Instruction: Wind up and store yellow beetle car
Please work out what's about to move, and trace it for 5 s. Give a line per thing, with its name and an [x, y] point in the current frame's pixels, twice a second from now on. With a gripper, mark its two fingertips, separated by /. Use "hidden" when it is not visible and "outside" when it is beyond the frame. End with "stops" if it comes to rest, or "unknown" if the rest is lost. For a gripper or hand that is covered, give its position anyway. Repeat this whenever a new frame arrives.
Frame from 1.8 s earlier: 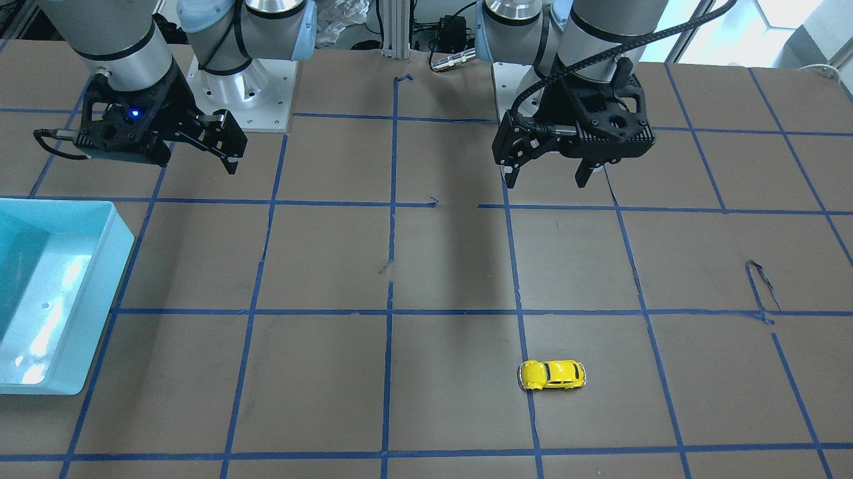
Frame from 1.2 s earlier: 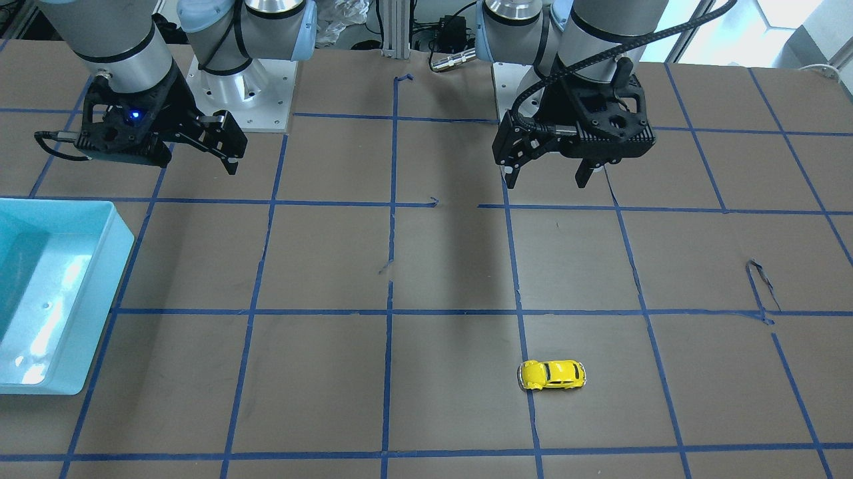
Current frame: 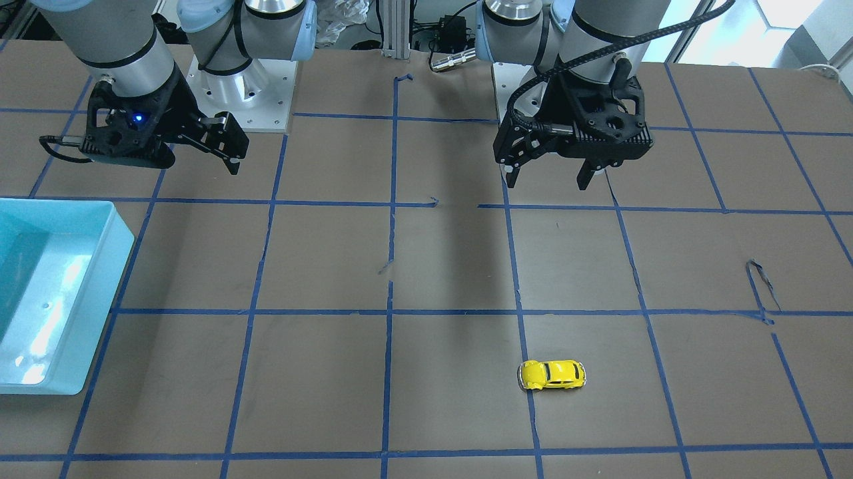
robot's left gripper: [576, 185]/[512, 184] [577, 187]/[512, 183] [576, 187]/[511, 184] [577, 204]/[513, 200] [568, 279]/[508, 261] [559, 358]/[524, 313] [555, 397]/[547, 346] [558, 396]/[553, 346] [558, 391]/[551, 344] [556, 384]/[551, 353] [555, 381]/[552, 360]
robot's right gripper: [233, 170]/[171, 164] [229, 168]/[166, 165] [220, 167]/[155, 163] [219, 168]/[154, 164] [215, 167]/[150, 162] [206, 167]/[139, 160] stops

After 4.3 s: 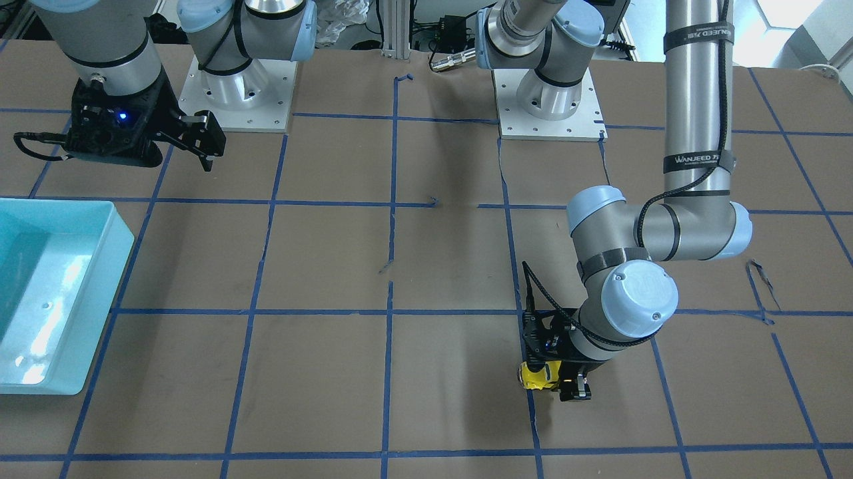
yellow beetle toy car: [552, 375] [556, 375] [560, 375] [568, 375] [584, 376] [598, 377] [609, 377] [612, 377] stops
robot's left gripper: [557, 390]/[551, 346] [555, 380]/[552, 359] [555, 382]/[552, 361] [567, 383]/[564, 362] [587, 384]/[584, 363] [603, 385]/[599, 364] [611, 385]/[607, 364] [615, 386]/[610, 365] stops
robot's right gripper: [206, 167]/[139, 160] [206, 167]/[140, 160] [207, 167]/[140, 160] [208, 167]/[141, 161] [214, 163]/[146, 159] [242, 162]/[173, 164] [255, 166]/[187, 169] stops

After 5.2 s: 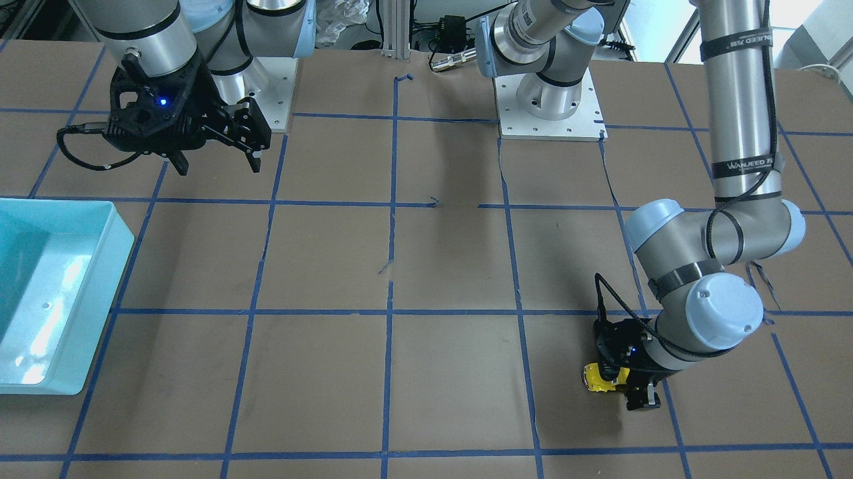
yellow beetle toy car: [616, 378] [567, 377] [485, 376] [343, 373] [201, 371] [139, 370] [132, 370] [125, 370] stops
robot's left gripper: [619, 388]/[614, 364] [624, 400]/[614, 352] [625, 401]/[614, 351] [625, 401]/[614, 351] [625, 401]/[614, 351] [626, 401]/[614, 351] [628, 389]/[608, 337] [608, 317]/[568, 266] [605, 232]/[546, 202] [608, 189]/[546, 192] [598, 185]/[536, 193]
robot's right gripper: [255, 169]/[188, 172] [254, 169]/[188, 172] [255, 169]/[188, 171] [253, 169]/[186, 171] [247, 170]/[180, 172] [228, 179]/[158, 184] [220, 219]/[155, 241] [189, 272]/[138, 309] [152, 313]/[122, 361] [135, 335]/[109, 385] [128, 349]/[102, 399]

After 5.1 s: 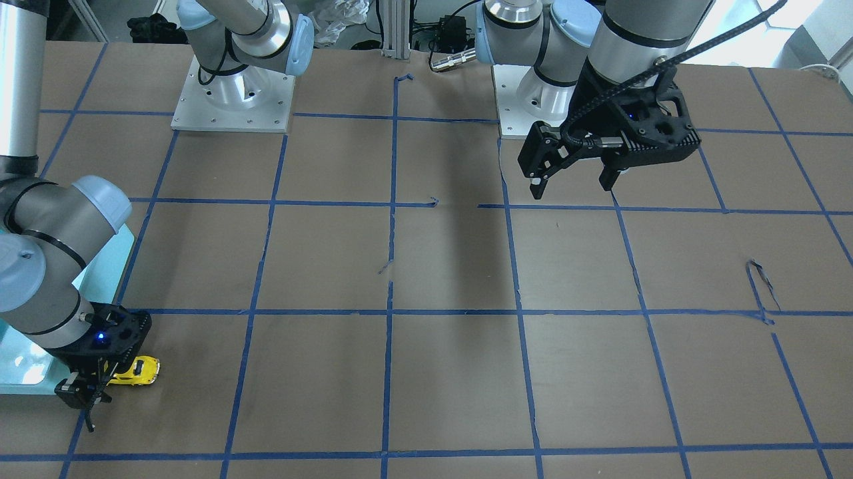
yellow beetle toy car: [124, 370] [127, 366] [127, 360] [80, 329] [33, 299] [21, 288] [34, 292] [48, 296] stops
robot's right gripper: [129, 349]/[103, 400] [131, 361]/[117, 388] [139, 350]/[127, 376] [107, 315]/[94, 344] [18, 275]/[0, 304] [15, 279]/[1, 305] [39, 286]/[27, 311] [23, 262]/outside [14, 224]/outside [86, 228]/[16, 242] [165, 218]/[104, 213]

